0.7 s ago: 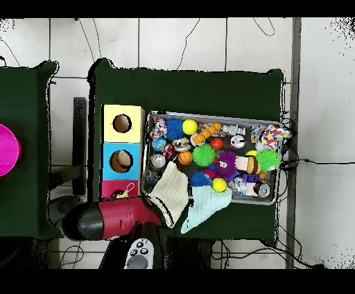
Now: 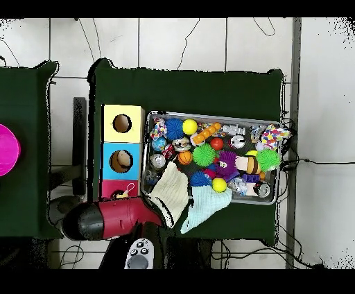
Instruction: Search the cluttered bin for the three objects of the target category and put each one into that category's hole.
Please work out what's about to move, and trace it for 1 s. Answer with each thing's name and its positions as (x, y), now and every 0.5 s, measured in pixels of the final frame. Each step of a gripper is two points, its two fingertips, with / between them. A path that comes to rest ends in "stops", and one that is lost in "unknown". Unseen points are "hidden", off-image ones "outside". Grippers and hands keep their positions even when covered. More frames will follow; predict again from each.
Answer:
gripper: (120, 203)/(131, 206) (121, 202)/(132, 206) (119, 193)/(130, 197)

